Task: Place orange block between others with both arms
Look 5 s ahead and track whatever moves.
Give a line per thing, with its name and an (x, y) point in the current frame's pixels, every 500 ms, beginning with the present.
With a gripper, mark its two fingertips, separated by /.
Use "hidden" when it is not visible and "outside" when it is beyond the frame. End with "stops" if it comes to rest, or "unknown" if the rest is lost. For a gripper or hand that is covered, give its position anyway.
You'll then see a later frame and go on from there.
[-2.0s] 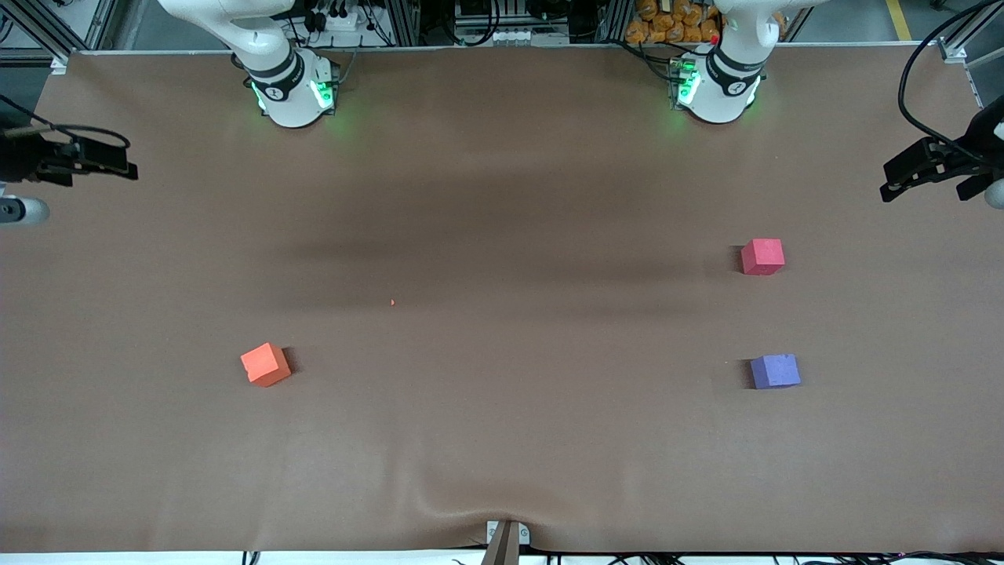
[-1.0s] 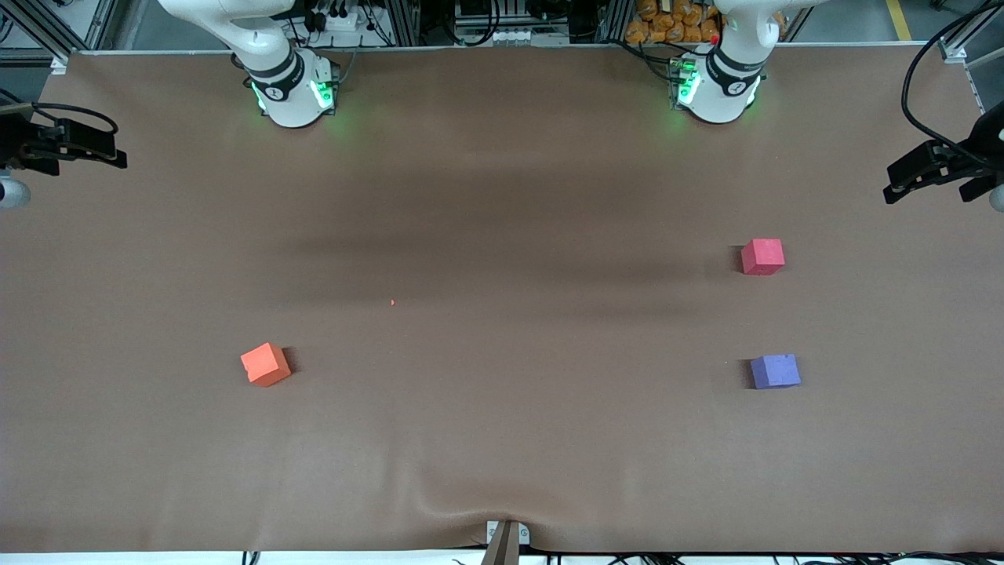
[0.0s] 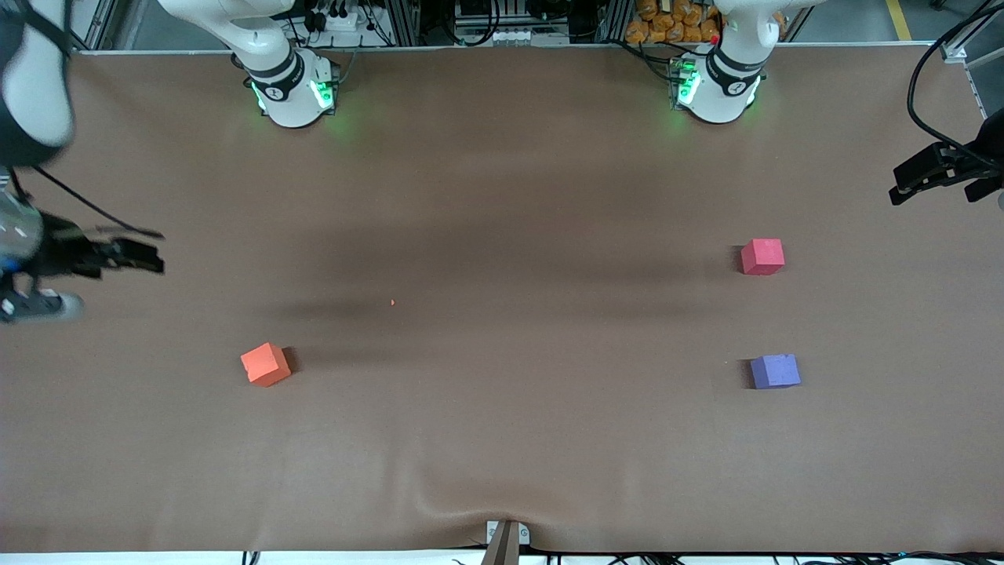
orange block: (267, 364) (267, 364) (267, 364) (267, 364) (267, 364) (267, 365) (270, 375) (332, 374) (431, 339) (499, 307) (533, 289)
robot's left gripper: (895, 199)/(965, 195) (896, 199)/(966, 195) (897, 199)/(967, 194) (900, 197)/(971, 192) (902, 198)/(973, 193) (921, 199)/(992, 192) (922, 198)/(993, 191) (927, 195)/(999, 187) stops
robot's right gripper: (101, 271)/(159, 265) (169, 332)/(220, 326) (197, 353)/(244, 343) (229, 368)/(269, 353) (241, 374)/(279, 357) (251, 367)/(286, 352) (261, 377)/(284, 366) (322, 374)/(347, 363) (421, 335)/(447, 330) (496, 298)/(521, 295) (523, 284)/(551, 281)

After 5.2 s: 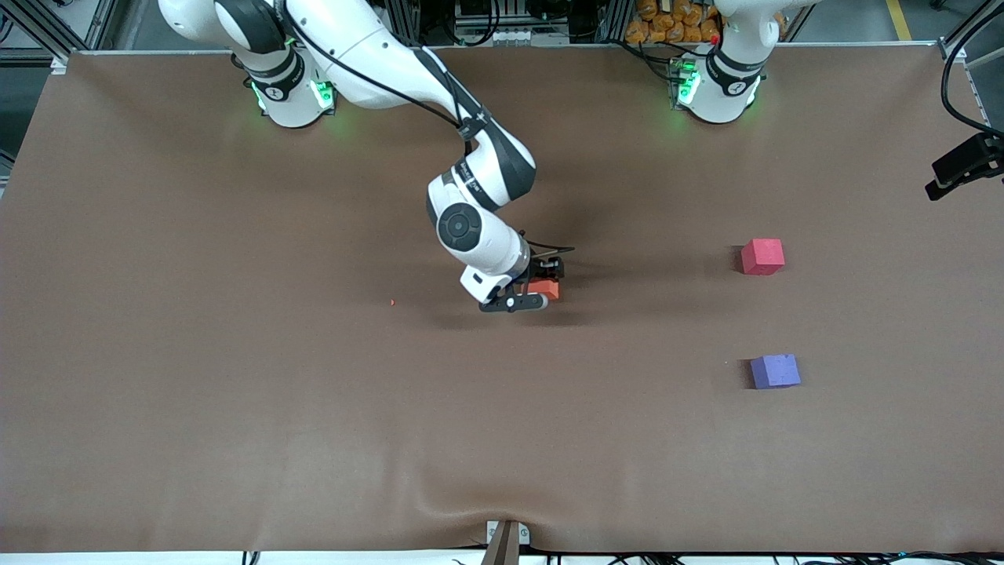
robot's left gripper: (933, 195)/(1002, 186) (932, 195)/(1002, 186) (933, 195)/(1002, 186) (931, 196)/(1002, 188) (918, 196)/(989, 190) (762, 213)/(826, 218) (609, 228)/(664, 237) (544, 256)/(590, 264) (540, 264)/(582, 274) (536, 264)/(577, 275) (535, 267)/(574, 278)
robot's right gripper: (528, 280)/(557, 277) (524, 283)/(561, 280) (437, 293)/(481, 295) (260, 261)/(310, 269) (133, 227)/(191, 226) (76, 212)/(139, 211) (75, 211)/(139, 210) (46, 205)/(109, 207) (50, 204)/(114, 205) (14, 195)/(81, 187) (16, 195)/(83, 187)

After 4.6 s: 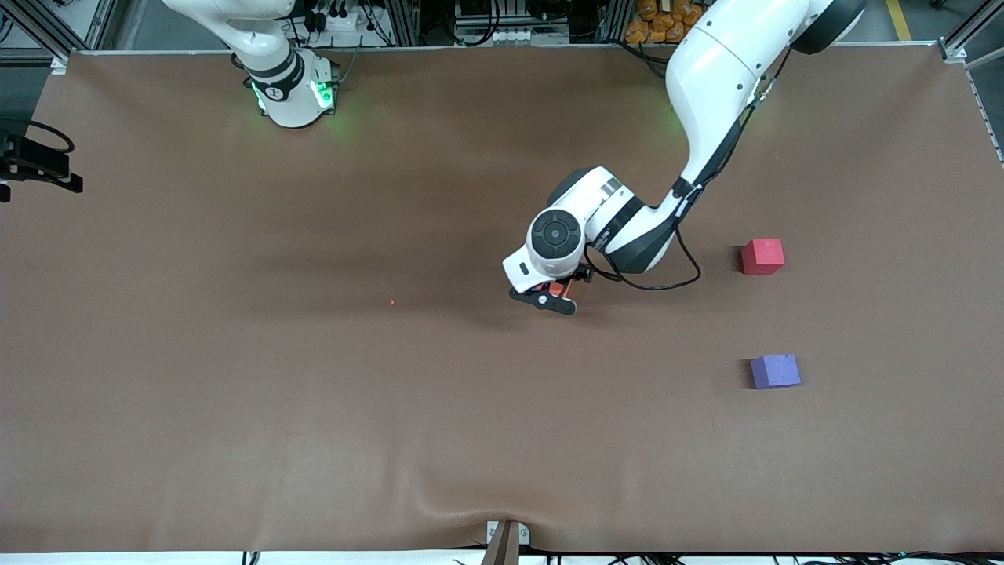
orange block: (554, 284) (554, 284) (555, 287) (606, 302) (721, 320) (798, 321) (821, 313) (806, 314) (781, 319) (772, 320) (769, 319)
robot's left gripper: (535, 264)/(575, 275) (536, 269)/(576, 280) (539, 274)/(573, 284) (568, 302)/(594, 307) (702, 316)/(732, 313) (852, 307)/(881, 305) (827, 305)/(853, 303) (791, 308)/(816, 307) (768, 315)/(791, 315) stops

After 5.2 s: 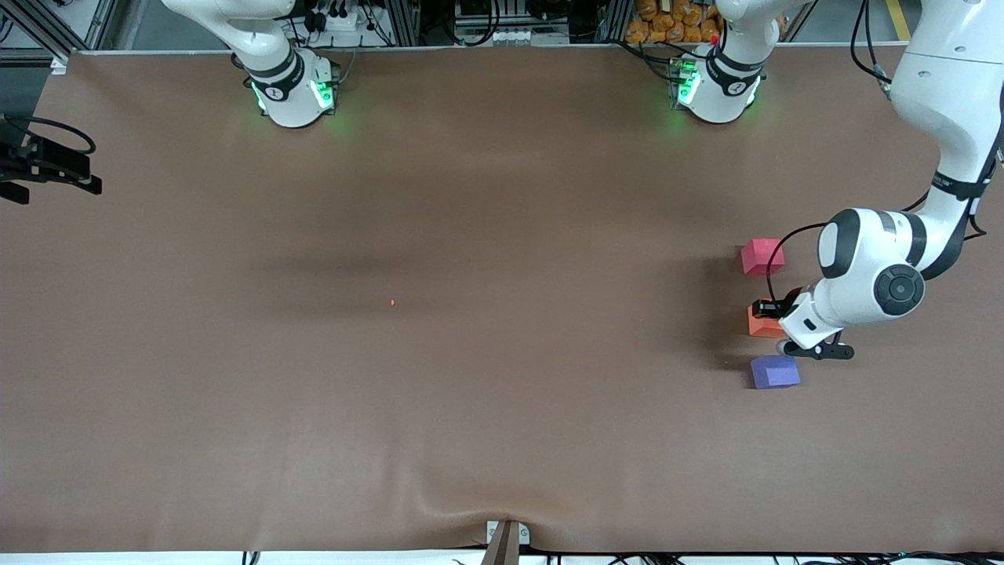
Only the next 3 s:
robot's left gripper: (759, 314)/(782, 315) (760, 320)/(802, 321) (841, 323)/(897, 322) (913, 299)/(982, 294) (922, 236)/(996, 230) (913, 211)/(985, 206) (903, 189)/(972, 184)

